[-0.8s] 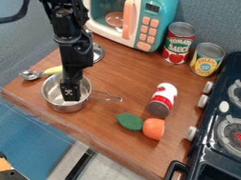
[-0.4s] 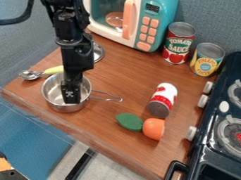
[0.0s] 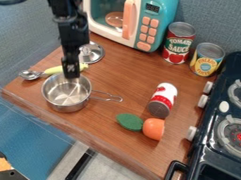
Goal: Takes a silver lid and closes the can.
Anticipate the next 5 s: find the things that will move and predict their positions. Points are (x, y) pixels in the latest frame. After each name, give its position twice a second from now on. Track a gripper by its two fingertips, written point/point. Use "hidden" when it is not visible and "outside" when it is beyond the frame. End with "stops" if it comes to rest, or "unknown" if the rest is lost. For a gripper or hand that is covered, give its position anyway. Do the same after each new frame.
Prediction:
silver lid: (85, 52) (85, 52) (85, 52) (85, 52) (85, 52) (84, 53) (84, 51) (82, 47) (81, 43) (71, 70) (68, 88)
black robot gripper: (72, 78)/(76, 65) (72, 53)/(76, 42) (74, 48)/(80, 38) (77, 48)/(83, 38) (81, 50)/(84, 41) (84, 53)/(85, 45) (85, 53)/(84, 46) (84, 49)/(83, 42) (82, 45)/(81, 38) (73, 71)/(72, 64) (70, 90)/(68, 82)

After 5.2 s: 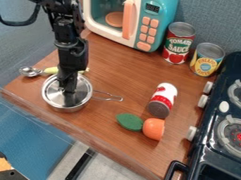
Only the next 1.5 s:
black robot gripper: (70, 92)/(68, 85) (70, 92)/(70, 83) (67, 101)/(70, 82) (66, 90)/(72, 76)

